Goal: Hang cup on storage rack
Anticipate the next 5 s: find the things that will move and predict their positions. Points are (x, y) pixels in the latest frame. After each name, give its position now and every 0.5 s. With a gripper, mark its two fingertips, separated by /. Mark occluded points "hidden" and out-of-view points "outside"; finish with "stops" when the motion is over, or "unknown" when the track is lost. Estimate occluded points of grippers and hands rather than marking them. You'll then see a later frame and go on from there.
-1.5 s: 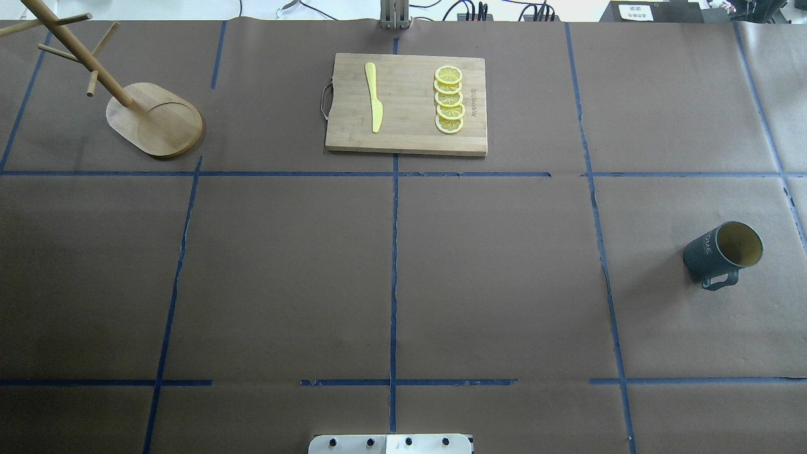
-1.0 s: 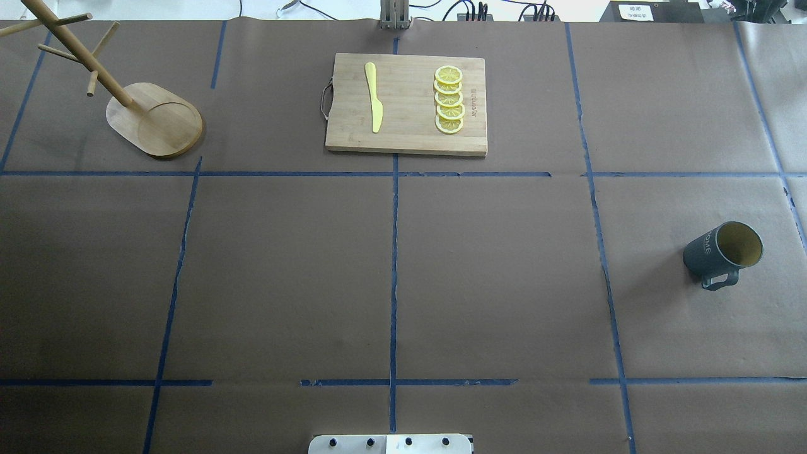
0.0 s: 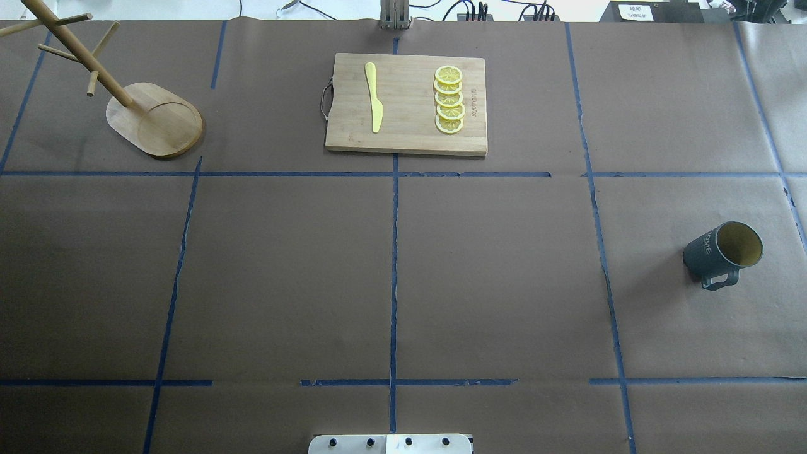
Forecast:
dark teal mug: (723, 253) (723, 253) (723, 253) (721, 251) (719, 248) (716, 245) (641, 226) (527, 227) (450, 228) (407, 227) (401, 228)
robot's right gripper: outside (801, 217)/outside (746, 228)/(791, 231) (736, 241)/(781, 243) (743, 247)/(768, 248) (742, 240)/(744, 241) (655, 223)/(657, 223) (514, 232)/(516, 233) (441, 234)/(443, 235) (425, 235)/(427, 236) (418, 237)/(420, 238)

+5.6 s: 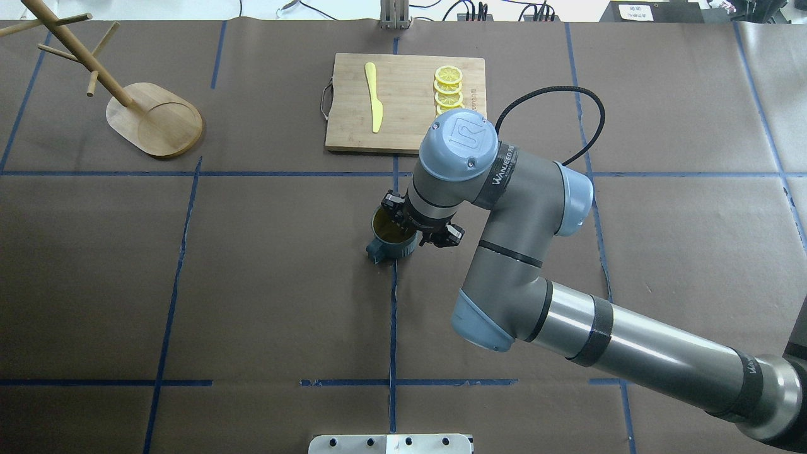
robot's left gripper: outside outside outside (42, 157)/(79, 196) (141, 169)/(181, 206) (258, 194)/(296, 233) (313, 198)/(348, 232) (332, 206)/(366, 240) (343, 221)/(375, 254) (350, 238)/(379, 269) (356, 248)/(382, 276)
robot's right gripper: (408, 232)/(421, 239) (433, 179)/(477, 209) (521, 143)/(566, 179) (572, 136)/(618, 169) (607, 132)/(653, 164) (661, 134)/(709, 161) (697, 149)/(747, 168) (715, 163)/(766, 179) (735, 165)/(787, 181) (767, 178)/outside (771, 179)/outside

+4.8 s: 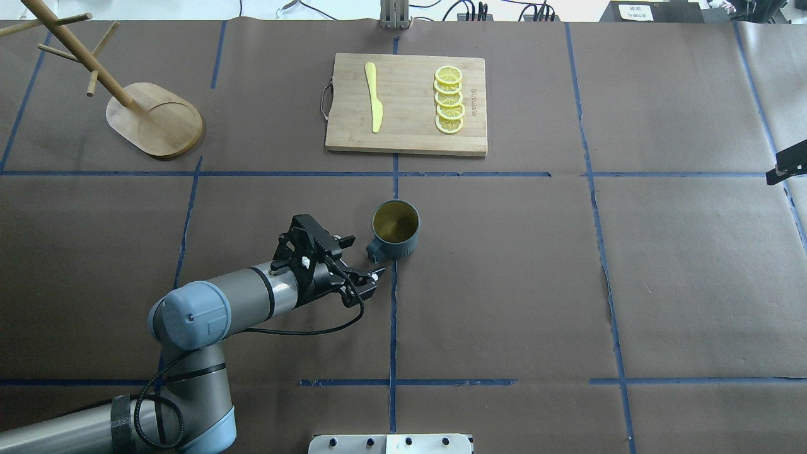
dark teal mug: (395, 230) (395, 230) (395, 230) (395, 230) (395, 230) (395, 230) (393, 220) (392, 189) (379, 152) (346, 121) (275, 91)
robot's left gripper: (353, 242)/(381, 272) (358, 253)/(383, 278) (363, 248)/(388, 271) (364, 248)/(387, 269) (365, 248)/(385, 266) (366, 250)/(381, 264) (372, 251)/(380, 258) (380, 229)/(388, 235) (368, 191)/(377, 195) (340, 159)/(348, 159) (270, 123)/(276, 120)
robot's right gripper: (770, 180)/outside (772, 179)/outside (774, 178)/outside (774, 178)/outside (774, 178)/outside (775, 177)/outside (775, 177)/outside (787, 174)/outside outside outside outside

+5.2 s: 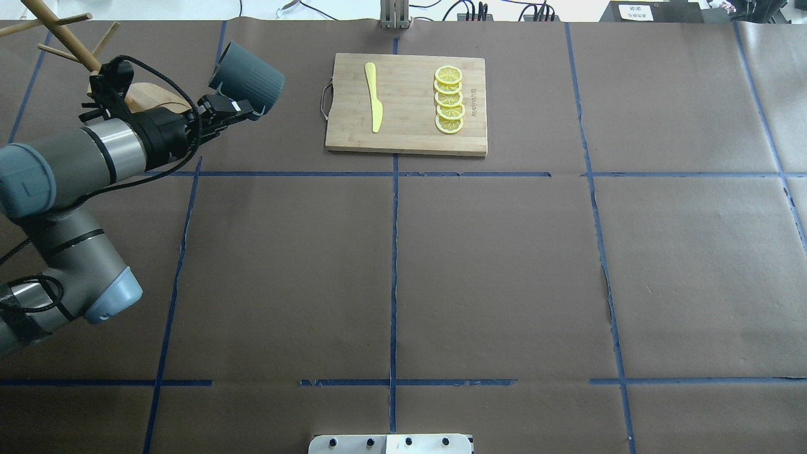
dark teal mug: (247, 79) (208, 47) (164, 21) (139, 13) (124, 18) (111, 23) (101, 24) (96, 22) stops
robot's left gripper: (249, 115)/(254, 110) (212, 81)/(213, 71) (171, 47)/(167, 35) (141, 31)/(135, 18) (120, 35)/(114, 22) (106, 37)/(99, 25) (94, 39)/(86, 26) (89, 36)/(82, 24) stops

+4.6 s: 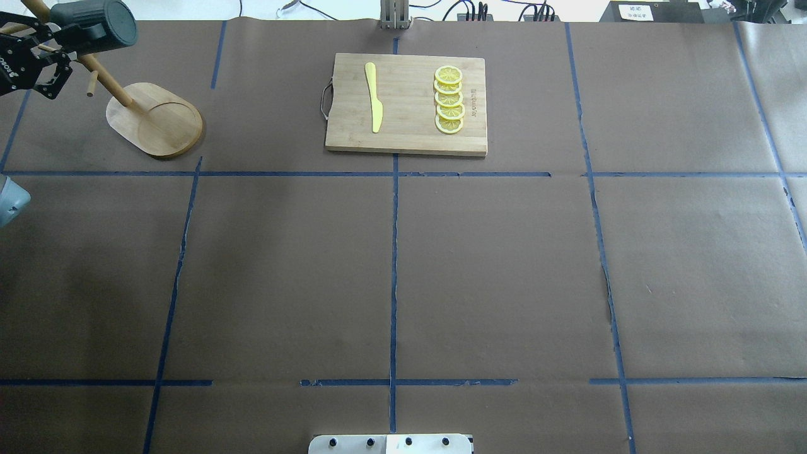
robot's left gripper: (89, 42)/(81, 30) (85, 41)/(78, 29) (82, 45)/(70, 24) (84, 66)/(52, 11) (71, 74)/(45, 20) (45, 100)/(35, 61) outside/(14, 73) outside outside outside outside

